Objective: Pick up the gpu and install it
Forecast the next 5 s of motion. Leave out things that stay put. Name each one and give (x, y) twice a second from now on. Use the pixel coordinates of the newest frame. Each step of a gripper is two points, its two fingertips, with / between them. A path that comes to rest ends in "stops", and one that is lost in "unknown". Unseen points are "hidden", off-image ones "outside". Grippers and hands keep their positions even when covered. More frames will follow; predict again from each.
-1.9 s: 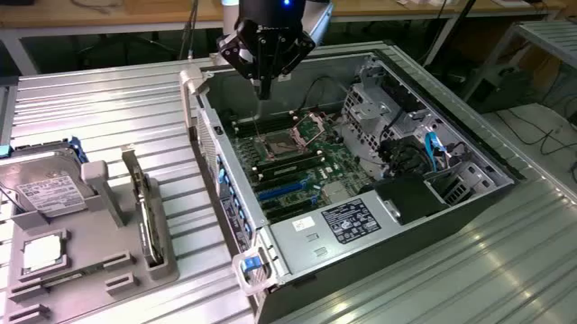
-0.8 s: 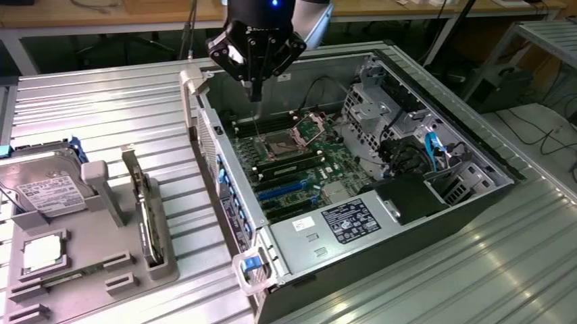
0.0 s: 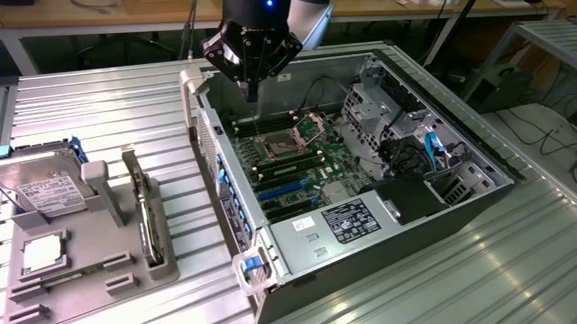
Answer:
gripper: (251, 98)/(250, 98) (248, 99)/(248, 99) (245, 100)/(245, 100) (243, 100)/(242, 100) (240, 101)/(240, 101) (237, 102)/(236, 102) (223, 105)/(223, 105) (219, 107)/(218, 107) (216, 107)/(216, 107) (213, 108)/(213, 108) (210, 109)/(210, 109)

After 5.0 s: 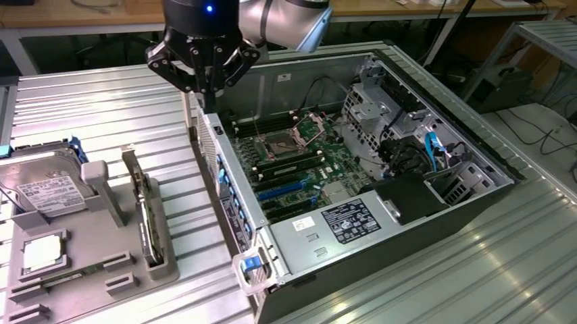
gripper: (210, 109)/(210, 109) (207, 110)/(207, 110) (204, 111)/(204, 111) (201, 112)/(201, 112) (197, 113)/(197, 113) (194, 114)/(194, 114) (191, 115)/(190, 115) (187, 116)/(187, 116) (183, 117)/(183, 117) (180, 118)/(180, 118) (176, 119)/(176, 119)

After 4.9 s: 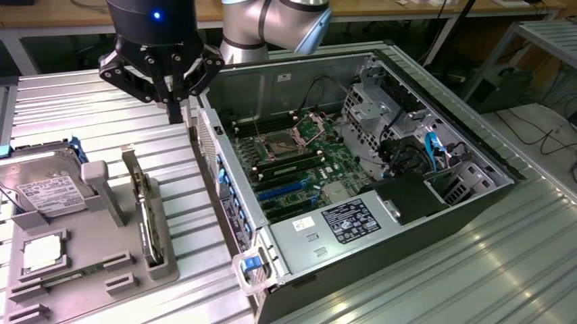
gripper: (177, 119)/(177, 119) (173, 120)/(173, 120) (170, 121)/(169, 121) (165, 123)/(165, 123) (161, 124)/(161, 124) (158, 125)/(157, 126) (154, 127)/(153, 127) (150, 128)/(150, 128) (146, 130)/(145, 130) (142, 132)/(141, 132) (138, 133)/(137, 133)

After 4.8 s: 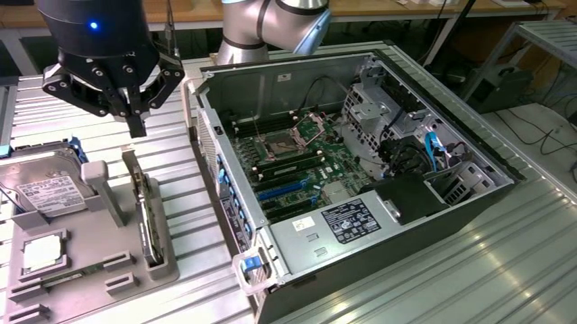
gripper: (139, 133)/(139, 133) (135, 134)/(134, 134) (130, 136)/(130, 136) (127, 138)/(126, 138) (121, 140)/(121, 140) (116, 142)/(116, 142) (113, 143)/(113, 143) (113, 143)/(113, 143) (113, 143)/(113, 143) (115, 143)/(111, 144) (129, 140)/(96, 146)

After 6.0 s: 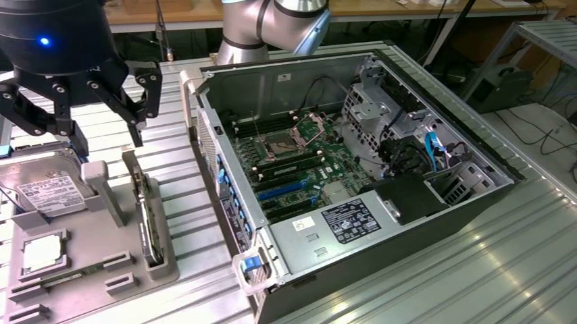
gripper: (137, 143)/(88, 152) (138, 146)/(89, 155) (138, 148)/(90, 157) (138, 149)/(90, 158) (139, 150)/(91, 159) (140, 151)/(92, 161) (142, 153)/(95, 162) (144, 156)/(97, 166) (144, 159)/(99, 168) (145, 161)/(100, 171) (146, 164)/(101, 173)

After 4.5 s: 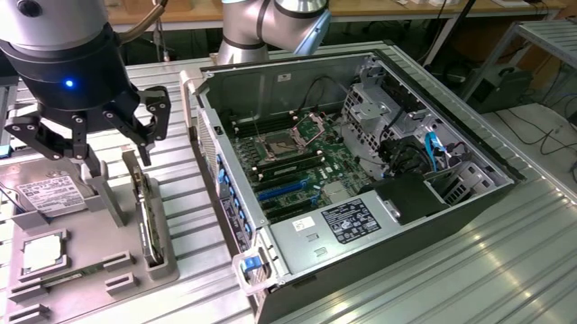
gripper: (145, 161)/(100, 171) (146, 164)/(101, 173) (147, 166)/(103, 175) (148, 168)/(104, 178) (149, 171)/(105, 181) (149, 174)/(106, 183) (150, 177)/(107, 186) (153, 177)/(104, 188) (153, 179)/(105, 191) (155, 183)/(107, 195) (156, 186)/(109, 198)

